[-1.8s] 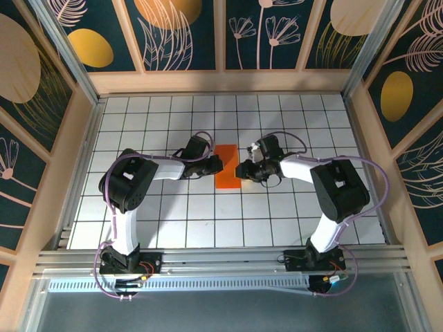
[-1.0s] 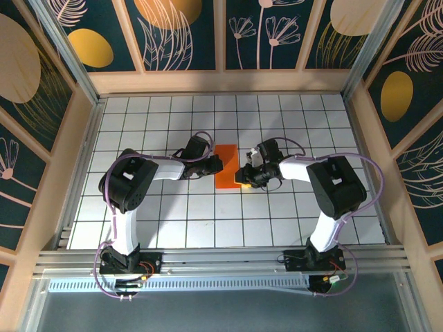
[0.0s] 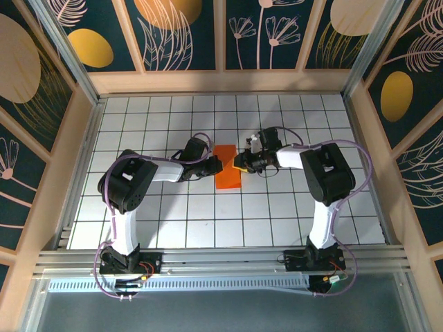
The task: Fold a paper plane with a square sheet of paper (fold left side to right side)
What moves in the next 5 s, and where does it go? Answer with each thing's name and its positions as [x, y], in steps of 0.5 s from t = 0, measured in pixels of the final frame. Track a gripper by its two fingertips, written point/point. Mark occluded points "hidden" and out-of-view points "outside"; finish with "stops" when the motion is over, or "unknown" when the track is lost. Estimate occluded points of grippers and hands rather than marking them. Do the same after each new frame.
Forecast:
robot's left gripper: [221, 168]/[221, 168] [219, 162]/[222, 161] [226, 175]/[236, 179] [234, 181]/[248, 191] [231, 179]/[239, 185] [234, 182]/[234, 182] [229, 179]/[229, 179] [229, 182]/[229, 182] [227, 183]/[227, 183] [223, 183]/[223, 183] [221, 182]/[221, 182]
robot's right gripper: [233, 166]/[236, 168] [235, 167]/[235, 167] [236, 166]/[236, 166] [236, 166]/[236, 166] [236, 167]/[236, 167] [236, 162]/[239, 164] [249, 157]/[251, 158] [239, 179]/[239, 179] [239, 188]/[239, 188] stops

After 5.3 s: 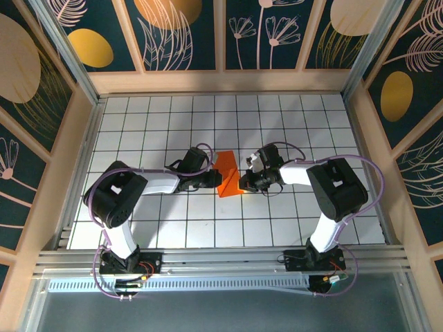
robot's left gripper: [221, 180]/[221, 180] [220, 180]/[220, 180] [219, 181]/[219, 181] [219, 181]/[219, 181] [219, 181]/[219, 181] [219, 181]/[219, 181] [219, 181]/[219, 181] [214, 177]/[220, 177] [219, 177]/[221, 177] [225, 190]/[227, 190] [225, 190]/[226, 190]
robot's right gripper: [239, 188]/[239, 188] [238, 188]/[239, 188] [238, 188]/[238, 188] [236, 184]/[236, 184] [226, 177]/[226, 178] [227, 180]/[227, 180] stops

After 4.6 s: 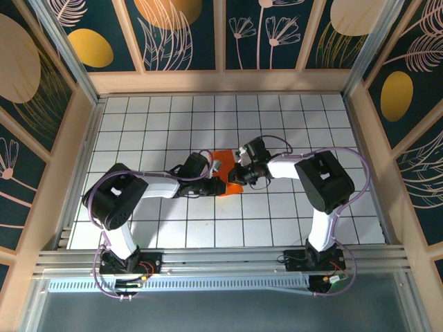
robot's right gripper: [228, 182]/[228, 182] [228, 182]/[228, 182] [228, 182]/[228, 182] [227, 181]/[227, 181] [226, 180]/[226, 180] [226, 180]/[226, 180] [228, 178]/[228, 178] [236, 168]/[236, 168] [243, 161]/[243, 161] [228, 175]/[229, 175] [229, 175]/[229, 175]

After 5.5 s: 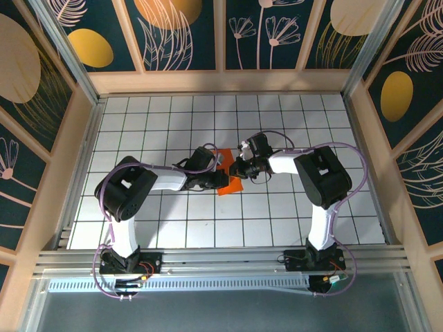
orange folded paper: [224, 172] [224, 172] [224, 172] [224, 172] [224, 172] [224, 172] [224, 171] [223, 169] [222, 169] [221, 169] [226, 141]
robot's left gripper: [228, 183]/[228, 183] [227, 185]/[227, 185] [222, 193]/[222, 193] [216, 197]/[217, 197] [204, 176]/[211, 175] [213, 174]/[217, 172] [214, 172]/[214, 172] [214, 171]/[214, 171] [212, 173]/[213, 173] [208, 174]/[212, 173] [194, 155]/[205, 151]
robot's right gripper: [229, 175]/[229, 175] [229, 174]/[230, 175] [230, 175]/[230, 175] [229, 174]/[229, 174] [230, 160]/[241, 164] [236, 164]/[248, 169] [233, 163]/[243, 167] [225, 163]/[234, 167] [221, 164]/[227, 167] [222, 166]/[224, 166] [229, 143]/[229, 143]

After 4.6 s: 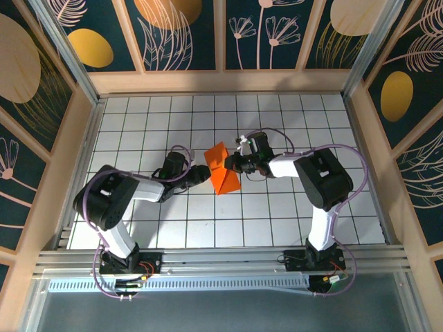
orange folded paper: [221, 169] [228, 133] [229, 125] [224, 127] [225, 129] [221, 131] [213, 145] [210, 171] [221, 178] stops
robot's left gripper: [206, 174]/[210, 172] [192, 151]/[204, 147] [210, 144]/[215, 141] [216, 140]/[218, 138] [217, 141]/[218, 141] [215, 142]/[215, 142] [209, 155]/[209, 155] [207, 178]/[207, 178] [228, 185]/[231, 186] [232, 180]/[242, 180] [226, 165]/[238, 163]
robot's right gripper: [223, 165]/[223, 165] [234, 134]/[234, 135] [234, 124]/[234, 124] [230, 125]/[230, 125] [229, 127]/[231, 127] [247, 126]/[261, 127] [280, 138]/[304, 144] [287, 139]/[311, 148] [285, 142]/[308, 151] [281, 143]/[303, 152] [265, 146]/[280, 150]

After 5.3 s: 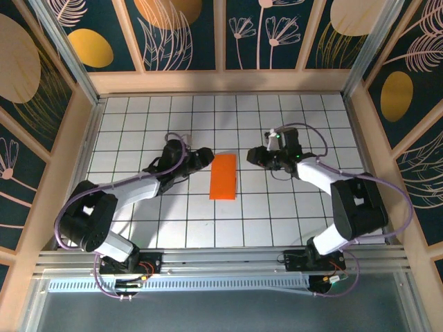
robot's left gripper: [203, 160]/[213, 154] [193, 164]/[202, 157] [194, 168]/[203, 163] [202, 177]/[211, 174] [208, 179]/[215, 177] [212, 178]/[218, 176] [214, 177]/[216, 177] stops
robot's right gripper: [247, 157]/[253, 160] [234, 175]/[234, 175] [235, 177]/[235, 177] [235, 176]/[235, 176] [235, 176]/[235, 176] [235, 176]/[235, 176] [235, 176]/[235, 176] [237, 166]/[246, 166] [223, 194]/[238, 184] [220, 206]/[234, 190] [218, 197]/[225, 188]

